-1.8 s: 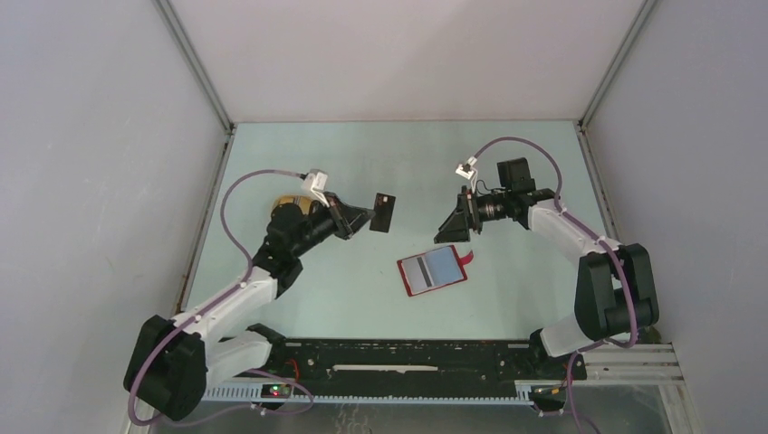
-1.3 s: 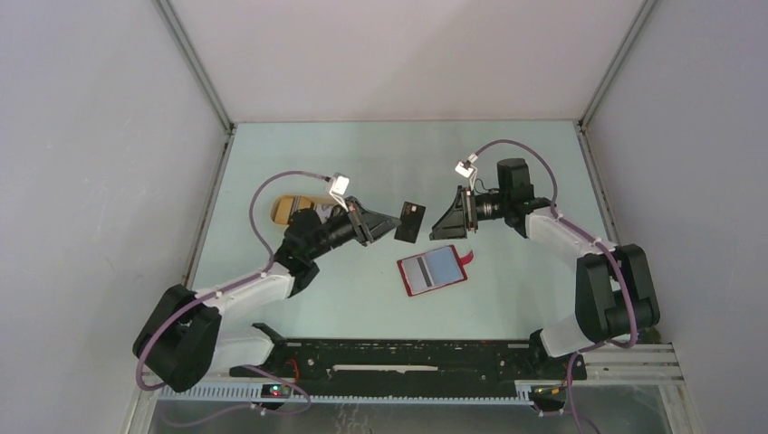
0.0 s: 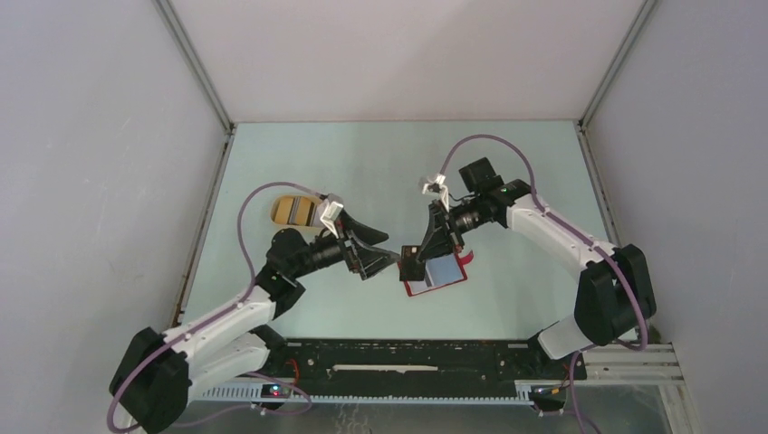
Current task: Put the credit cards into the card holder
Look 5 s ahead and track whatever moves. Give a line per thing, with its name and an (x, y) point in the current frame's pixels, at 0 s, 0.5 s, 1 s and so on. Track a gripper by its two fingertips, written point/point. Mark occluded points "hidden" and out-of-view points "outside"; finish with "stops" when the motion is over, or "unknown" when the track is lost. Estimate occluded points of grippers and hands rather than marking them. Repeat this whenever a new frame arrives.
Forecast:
robot's left gripper: (389, 237)/(399, 254) (384, 254)/(394, 273) (394, 264)/(402, 278) (410, 267)/(412, 274) (412, 268)/(412, 268) (405, 270)/(405, 270) (407, 267)/(407, 267) (408, 263)/(408, 263) (408, 263)/(408, 263) (408, 261)/(408, 261) (410, 256)/(410, 256)
robot's right gripper: (417, 258)/(417, 258) (419, 271)/(419, 271) (419, 272)/(419, 272) (419, 274)/(419, 274) (421, 276)/(419, 269) (449, 244)/(451, 236) (449, 245)/(452, 238) (450, 250)/(453, 243) (450, 252)/(454, 246) stops

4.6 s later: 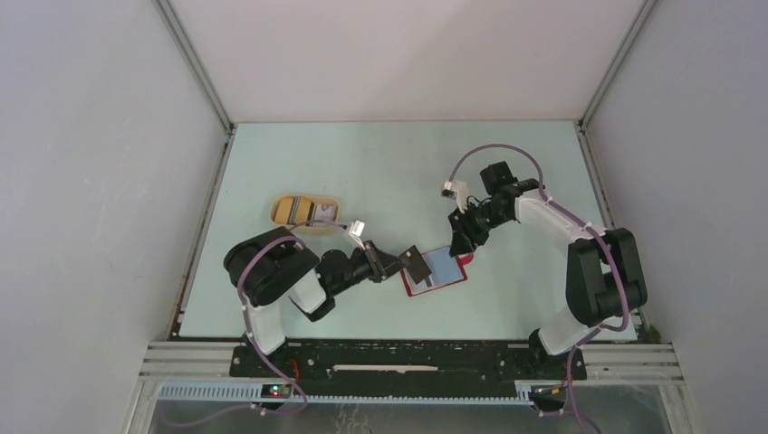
black credit card: (415, 265) (416, 260) (416, 266) (419, 268) (420, 269) (421, 270) (423, 270) (425, 272) (428, 271) stops
robot's left gripper: (409, 260)/(409, 260) (410, 256)/(410, 256) (410, 262)/(410, 262) (411, 265)/(411, 265) (413, 264)/(413, 264) (413, 266)/(413, 266) (417, 266)/(417, 266) (419, 267)/(419, 267) stops

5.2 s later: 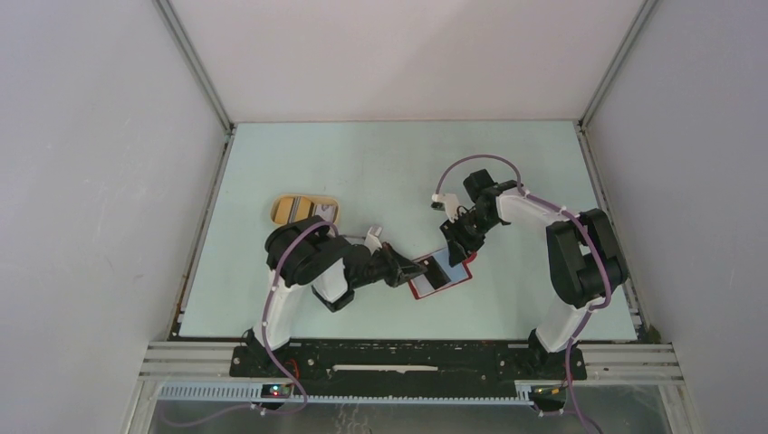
black credit card: (436, 273) (439, 271) hidden hidden hidden hidden hidden (449, 261) stops
robot's right gripper: (451, 264)/(455, 260) (450, 264)/(453, 261) (431, 274)/(431, 274) (431, 292)/(431, 292) (427, 279)/(427, 279) (433, 273)/(433, 273) (439, 267)/(439, 267) (439, 264)/(439, 264) (428, 260)/(428, 260) (430, 264)/(430, 264) (436, 257)/(436, 257)

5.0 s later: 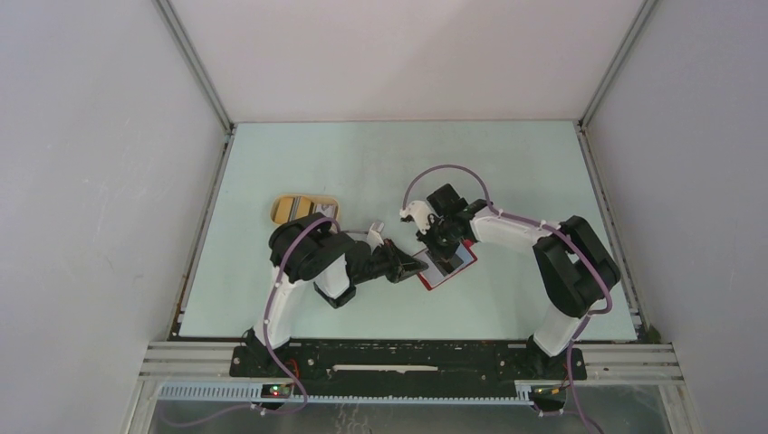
robot's left gripper: (427, 265)/(427, 265) (427, 264)/(427, 264) (425, 264)/(426, 264) (410, 253)/(414, 252) (353, 231)/(377, 238) (341, 236)/(369, 243) (313, 223)/(345, 233) (305, 236)/(338, 248) stops
robot's right gripper: (435, 258)/(435, 258) (443, 251)/(443, 251) (444, 244)/(444, 244) (459, 229)/(461, 225) (466, 229)/(469, 222) (461, 233)/(470, 212) (450, 240)/(456, 220) (452, 242)/(460, 228) (452, 245)/(461, 233) (451, 246)/(460, 239) (453, 248)/(462, 244)

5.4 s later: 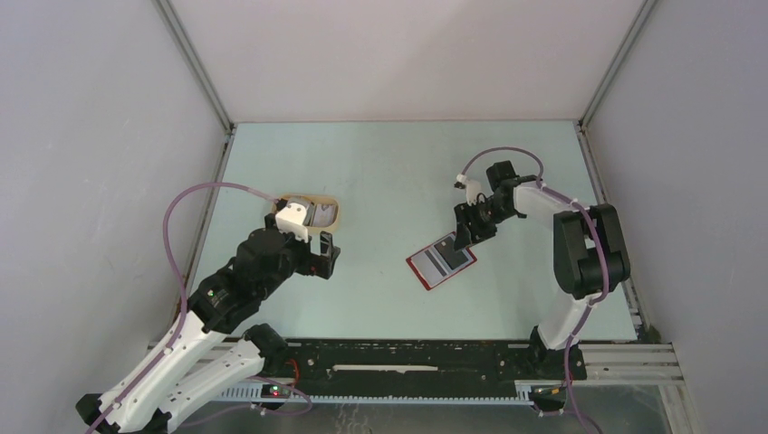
black credit card: (451, 253) (451, 253) (451, 253) (451, 253) (451, 253) (451, 253) (445, 257) (436, 262) (427, 267) stops
red card holder: (442, 260) (442, 260) (442, 260) (442, 260) (442, 260) (442, 260) (434, 263) (424, 266) (415, 269) stops
robot's left gripper: (305, 236)/(338, 248) (305, 236)/(338, 248) (305, 236)/(338, 248) (305, 236)/(338, 248) (305, 237)/(338, 248) (309, 238)/(342, 249) (360, 258)/(381, 263) (365, 254)/(377, 255) (335, 233)/(362, 235) (297, 221)/(327, 222) (318, 216)/(341, 216)
robot's right gripper: (454, 250)/(464, 246) (455, 251)/(464, 248) (454, 253)/(461, 250) (454, 254)/(462, 251) (454, 254)/(462, 252) (452, 253)/(460, 251) (458, 254)/(465, 251) (442, 270)/(446, 267) (442, 259)/(447, 254) (440, 253)/(444, 246) (436, 251)/(439, 245)

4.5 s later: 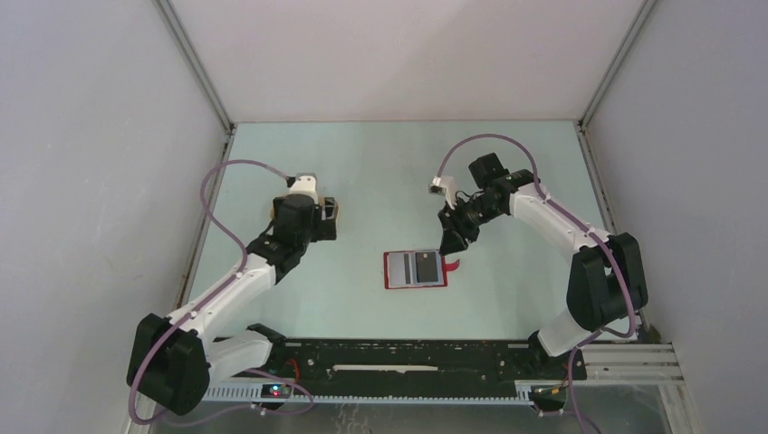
robot's left gripper: (298, 221)/(329, 221) (315, 216)/(338, 217) (379, 235)/(386, 236) (395, 263)/(397, 263) stops
robot's right gripper: (440, 253)/(444, 246) (437, 251)/(439, 245) (433, 259)/(436, 258) (434, 265)/(439, 265) (434, 263)/(438, 264) (415, 276)/(419, 275) (416, 277)/(422, 277) (417, 276)/(423, 275) (417, 273)/(424, 272) (418, 270)/(424, 269) (412, 272)/(418, 271)

